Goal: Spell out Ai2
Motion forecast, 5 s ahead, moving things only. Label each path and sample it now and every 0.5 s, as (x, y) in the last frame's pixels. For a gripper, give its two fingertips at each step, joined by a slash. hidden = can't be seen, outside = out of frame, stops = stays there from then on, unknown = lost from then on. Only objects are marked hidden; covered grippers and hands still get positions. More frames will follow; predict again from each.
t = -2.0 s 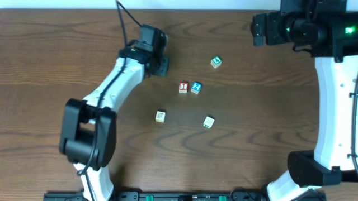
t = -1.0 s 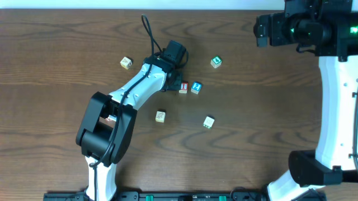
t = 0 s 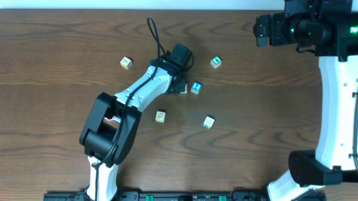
robot's left gripper: (175, 81)/(182, 82) (175, 83)/(181, 83) (174, 81)/(181, 82) (172, 80)/(182, 82) (173, 75)/(184, 77) (173, 44)/(174, 44) (150, 61)/(150, 60) (158, 76)/(159, 76) (163, 77)/(163, 76) (166, 80)/(166, 80) (170, 81)/(170, 81)
robot's right gripper: (254, 30)/(291, 25) (254, 30)/(291, 25) (254, 30)/(291, 25) (254, 30)/(291, 25) (254, 30)/(291, 25) (250, 44)/(251, 44) (218, 82)/(218, 82) (213, 89)/(213, 89) (207, 92)/(207, 92) (204, 90)/(204, 90) (203, 89)/(203, 89)

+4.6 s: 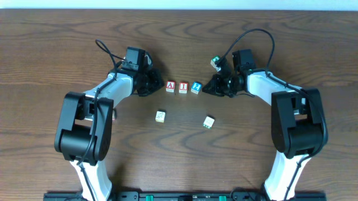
robot's left gripper: (168, 80)/(168, 80) (170, 81)/(170, 81) (171, 82)/(171, 82) (174, 82)/(175, 82) (174, 82)/(175, 82) (174, 82)/(174, 82) (173, 84)/(174, 84) (169, 83)/(169, 83) (147, 65)/(150, 65) (115, 78)/(136, 80) (97, 83)/(132, 90)
robot's right gripper: (204, 90)/(204, 90) (203, 88)/(203, 88) (201, 88)/(201, 88) (200, 88)/(200, 88) (199, 87)/(199, 87) (196, 89)/(196, 89) (196, 89)/(196, 89) (204, 88)/(204, 88) (218, 61)/(218, 61) (250, 85)/(286, 72) (282, 139)/(328, 122)

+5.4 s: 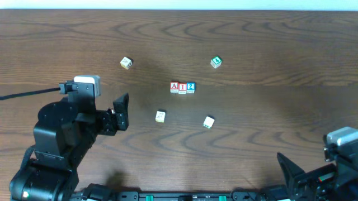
robot's left gripper: (97, 86)/(132, 92) (58, 127)/(99, 128) (86, 123)/(118, 126) (92, 126)/(122, 128) (95, 128)/(123, 130) stops
robot's right gripper: (278, 154)/(321, 138) (277, 160)/(320, 145) (278, 160)/(320, 145) (278, 160)/(320, 145) (278, 160)/(320, 145) (278, 160)/(320, 145) (279, 155)/(322, 141) (258, 151)/(295, 139) (240, 145)/(269, 135) (232, 148)/(258, 139) (232, 149)/(257, 139)

